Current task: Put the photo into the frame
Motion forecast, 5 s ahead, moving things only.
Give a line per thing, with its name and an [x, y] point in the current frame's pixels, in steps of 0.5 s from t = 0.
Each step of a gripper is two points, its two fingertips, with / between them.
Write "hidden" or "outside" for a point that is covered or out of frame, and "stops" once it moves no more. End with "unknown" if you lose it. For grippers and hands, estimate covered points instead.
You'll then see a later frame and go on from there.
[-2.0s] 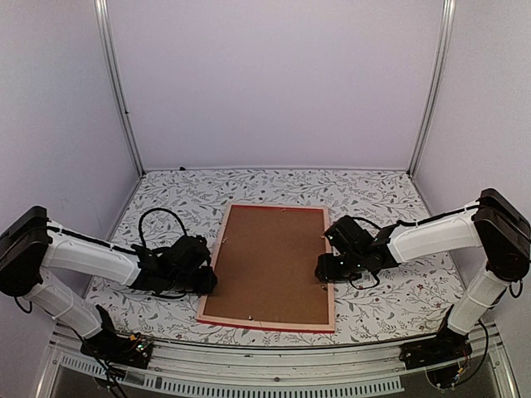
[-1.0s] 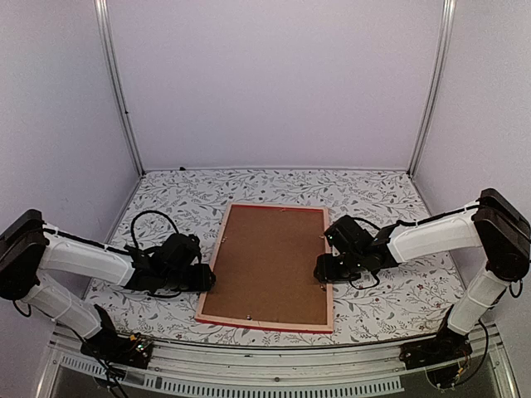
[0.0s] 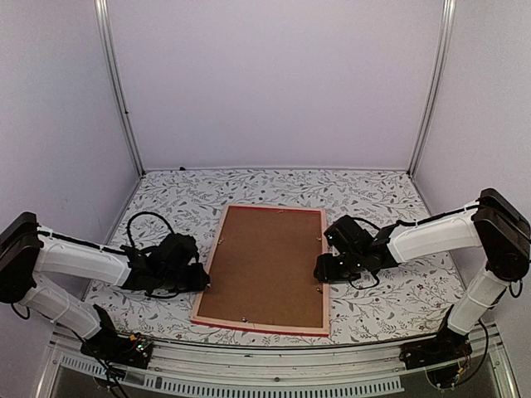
robot's left gripper: [201, 282]/[207, 281] [193, 282]/[211, 282] [201, 280]/[210, 280] [197, 281]/[208, 280] [189, 278]/[213, 278] [190, 271]/[216, 272] [190, 271]/[215, 273] [191, 269]/[216, 272] [190, 269]/[216, 271] [188, 268]/[217, 272] [203, 260]/[232, 269]
robot's right gripper: [315, 273]/[333, 273] [314, 273]/[332, 273] [313, 272]/[331, 272] [313, 272]/[331, 272] [314, 272]/[332, 272] [314, 286]/[335, 284] [316, 291]/[334, 288] [319, 290]/[332, 287] [319, 288]/[328, 285] [318, 288]/[334, 284] [326, 275]/[333, 274]

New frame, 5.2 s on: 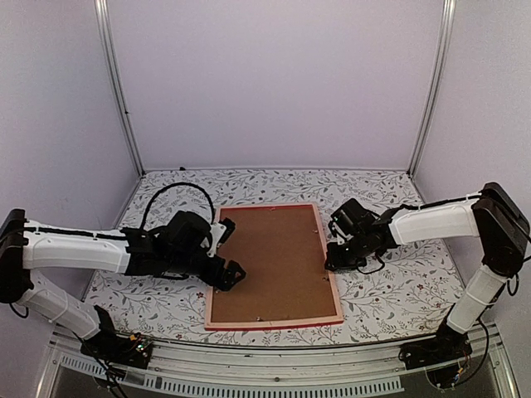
red picture frame with cat photo: [270, 261] [270, 261] [270, 261] [265, 261] [261, 258] [258, 254] [255, 247] [274, 231] [292, 216] [326, 195] [328, 187]
robot's left gripper: [218, 261]/[245, 276] [270, 289]/[285, 320] [289, 315]/[294, 336] [291, 320]/[292, 324] [290, 309]/[290, 313] [289, 300]/[290, 304] [282, 296]/[283, 301] [274, 272]/[285, 302] [258, 234]/[284, 266] [239, 221]/[270, 242] [232, 208]/[264, 217]
robot's right gripper: [327, 266]/[334, 266] [325, 258]/[338, 258] [335, 271]/[348, 270] [333, 276]/[348, 276] [324, 271]/[344, 273] [318, 272]/[333, 277] [315, 271]/[321, 275] [316, 263]/[321, 266] [332, 216]/[339, 217] [362, 180]/[370, 179] [353, 172]/[362, 170]

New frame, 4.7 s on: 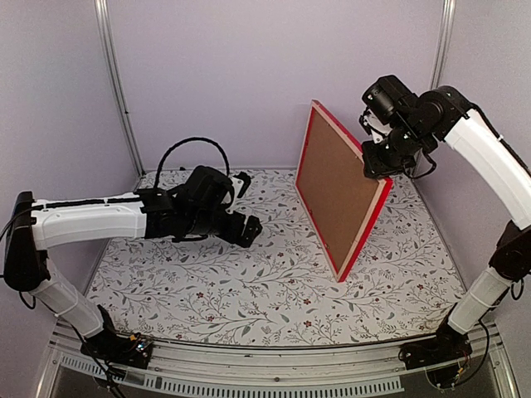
red picture frame with cat photo: [339, 188] [318, 186] [307, 189] [310, 200] [310, 209] [308, 219] [305, 227] stops
robot's left gripper: [229, 216]/[261, 230] [238, 187]/[269, 187] [258, 171]/[282, 157] [260, 184]/[281, 167] [261, 204]/[278, 191] [258, 224]/[275, 212] [256, 242]/[272, 231] [247, 241]/[268, 230] [200, 186]/[231, 184] [147, 174]/[181, 173] [136, 182]/[169, 182]
robot's right gripper: [366, 173]/[374, 172] [334, 172]/[344, 169] [300, 175]/[316, 171] [290, 178]/[305, 174] [304, 203]/[319, 200] [297, 221]/[312, 219] [298, 229]/[313, 226] [316, 233]/[333, 230] [350, 214]/[373, 215] [365, 202]/[397, 204] [376, 198]/[408, 200]

